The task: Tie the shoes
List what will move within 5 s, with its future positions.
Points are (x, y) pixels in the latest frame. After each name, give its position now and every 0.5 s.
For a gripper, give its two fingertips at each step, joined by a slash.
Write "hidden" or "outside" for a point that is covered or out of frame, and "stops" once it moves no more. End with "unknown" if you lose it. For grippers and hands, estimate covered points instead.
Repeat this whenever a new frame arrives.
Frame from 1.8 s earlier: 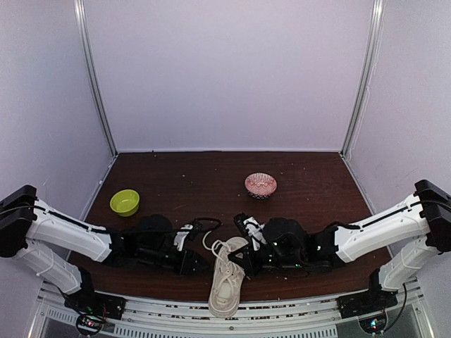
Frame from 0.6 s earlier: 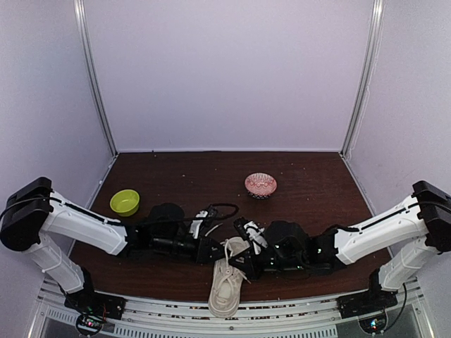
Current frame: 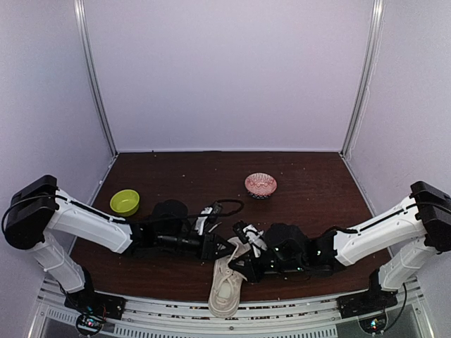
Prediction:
white shoelace end: (234, 263) (234, 263) (234, 263) (234, 261) (227, 257) (215, 253) (205, 251) (204, 255) (204, 261) (204, 266) (204, 266)
left gripper: (236, 246)/(233, 253) (235, 249)/(230, 258) (235, 251)/(230, 258) (230, 250)/(227, 255) (223, 246)/(221, 249) (211, 243)/(208, 246) (199, 243)/(197, 246) (198, 249)/(197, 251) (200, 255)/(198, 258) (202, 261)/(200, 263) (202, 261)/(200, 263)
right gripper: (228, 263)/(229, 266) (229, 263)/(230, 266) (230, 263)/(230, 266) (236, 260)/(237, 263) (240, 256)/(241, 259) (240, 249)/(240, 252) (237, 237)/(238, 241) (225, 232)/(228, 236) (213, 235)/(217, 239) (202, 238)/(207, 241) (201, 238)/(207, 241)

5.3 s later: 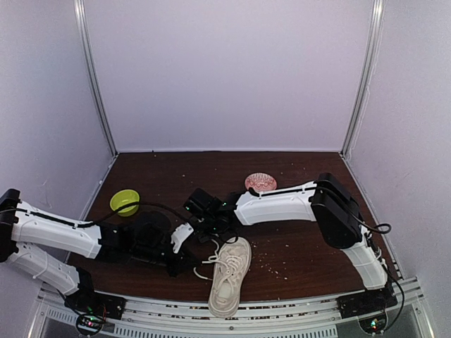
white shoelace end: (216, 244) (217, 243) (223, 240) (255, 239) (271, 244) (200, 280) (198, 300) stops
white shoelace end: (204, 266) (204, 266) (204, 263) (205, 261) (210, 252) (222, 243) (222, 242) (220, 242) (220, 243) (225, 244) (230, 244)
left gripper: (202, 261)/(200, 263) (202, 261)/(200, 263) (202, 257)/(200, 260) (201, 255)/(200, 257) (204, 243)/(203, 246) (220, 228)/(219, 231) (221, 225)/(219, 228) (219, 228)/(218, 231) (218, 230)/(217, 232) (224, 250)/(221, 255) (227, 267)/(225, 270)
right gripper: (200, 239)/(206, 241) (201, 239)/(205, 240) (222, 223)/(226, 223) (272, 219)/(275, 220) (276, 224)/(277, 227) (177, 287)/(178, 290) (213, 254)/(214, 258) (225, 240)/(225, 245) (219, 235)/(219, 240) (223, 233)/(224, 236) (231, 232)/(231, 235)

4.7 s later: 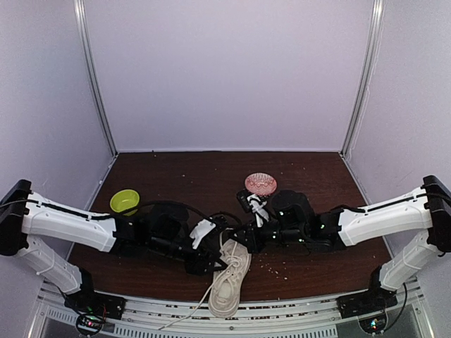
white shoelace end: (201, 303) (200, 301) (195, 298) (196, 299) (202, 298) (211, 294) stops
white shoelace end: (228, 244) (232, 244) (255, 243) (267, 250) (264, 245) (242, 232) (230, 246) stops
left gripper: (228, 265)/(225, 270) (226, 267)/(225, 270) (215, 264)/(213, 267) (216, 267)/(215, 270) (226, 265)/(225, 267) (236, 255)/(235, 258) (235, 255)/(234, 258) (235, 256)/(233, 259) (234, 257)/(233, 260) (231, 265)/(229, 267) (230, 265)/(229, 268)
right gripper: (229, 233)/(230, 236) (234, 231)/(235, 234) (268, 230)/(269, 233) (285, 237)/(287, 241) (277, 229)/(278, 233) (249, 212)/(249, 216) (248, 230)/(248, 233) (240, 243)/(240, 246) (232, 256)/(233, 259) (232, 261)/(232, 263) (230, 259)/(231, 263)

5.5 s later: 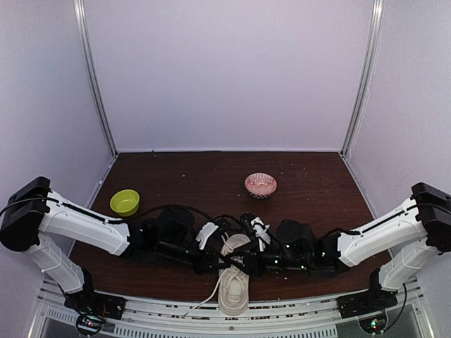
white shoelace end: (228, 245) (228, 245) (227, 242) (227, 242) (227, 242) (227, 242) (227, 242) (221, 244) (209, 257) (205, 273) (206, 273)
left gripper: (231, 264)/(230, 267) (228, 259)/(226, 262) (211, 236)/(209, 239) (212, 231)/(209, 234) (216, 236)/(213, 239) (219, 237)/(216, 241) (222, 232)/(218, 236) (211, 231)/(209, 235) (198, 248)/(195, 252) (202, 264)/(196, 270) (197, 277)/(193, 283)

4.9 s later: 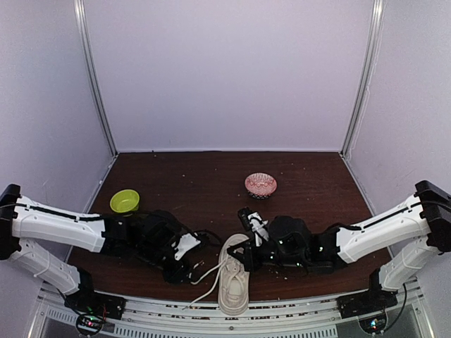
white shoelace end: (206, 273) (207, 273) (213, 274) (228, 272) (241, 285) stops
left gripper: (195, 275)/(190, 283) (203, 280)/(200, 284) (217, 278)/(214, 281) (239, 274)/(237, 279) (251, 283)/(249, 287) (236, 264)/(234, 268) (234, 251)/(233, 254) (238, 254)/(237, 257) stops
right gripper: (227, 249)/(228, 252) (228, 248)/(229, 251) (229, 247)/(230, 250) (228, 246)/(228, 249) (225, 245)/(226, 248) (227, 246)/(228, 249) (229, 246)/(230, 249) (230, 244)/(231, 247) (245, 267)/(246, 270) (244, 292)/(245, 295) (243, 290)/(244, 293)

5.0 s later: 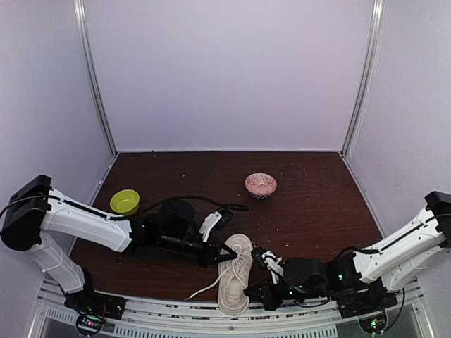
white shoelace end: (211, 284) (211, 284) (211, 284) (211, 282) (212, 281) (212, 280) (212, 279) (211, 278) stops
white shoelace end: (240, 284) (254, 276) (249, 278) stops
left gripper: (237, 254)/(236, 257) (238, 254)/(237, 257) (237, 257)/(235, 260) (229, 266)/(228, 270) (231, 264)/(229, 268) (233, 261)/(230, 267) (236, 261)/(235, 265) (236, 258)/(234, 261) (236, 257)/(234, 261) (237, 256)/(235, 259) (226, 245)/(224, 249)
right gripper: (243, 290)/(244, 293) (254, 261)/(255, 264) (240, 261)/(241, 264) (238, 263)/(239, 265) (238, 263)/(239, 265) (238, 263)/(239, 265) (239, 263)/(239, 265) (238, 262)/(238, 266) (236, 261)/(239, 266) (237, 259)/(240, 268) (235, 259)/(237, 265)

